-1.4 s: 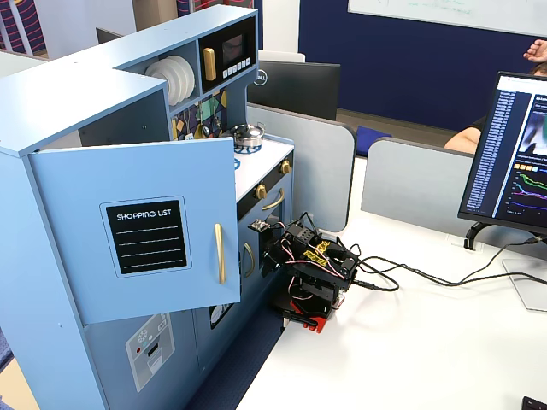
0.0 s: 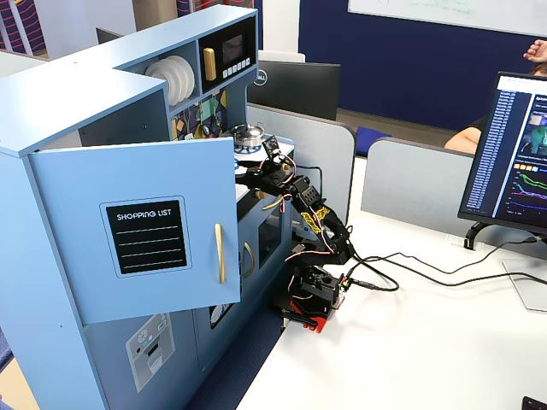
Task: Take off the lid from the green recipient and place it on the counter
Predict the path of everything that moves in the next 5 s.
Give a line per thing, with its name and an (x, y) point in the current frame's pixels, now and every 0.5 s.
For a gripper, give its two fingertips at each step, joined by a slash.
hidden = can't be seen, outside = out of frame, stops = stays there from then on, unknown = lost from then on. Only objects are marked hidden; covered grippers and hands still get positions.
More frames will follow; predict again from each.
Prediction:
green lid: hidden hidden hidden hidden hidden hidden (231, 142) (233, 159) (234, 168) stops
black robot gripper: (226, 179)/(233, 162) (216, 174)/(222, 157) (211, 174)/(216, 158) (210, 174)/(214, 164) (213, 170)/(215, 166) (229, 152)/(231, 148) (237, 151)/(239, 147) (238, 166)/(240, 161) (235, 175)/(247, 166) (243, 180)/(257, 173) (256, 248)/(259, 243)

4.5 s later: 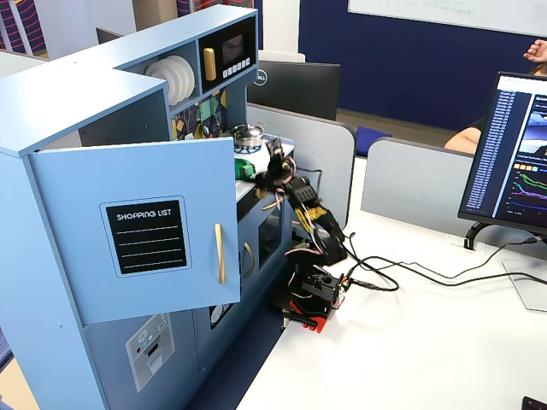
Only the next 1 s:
black robot gripper: (243, 180)/(257, 173) (256, 248)/(259, 243) (259, 271)/(261, 267)

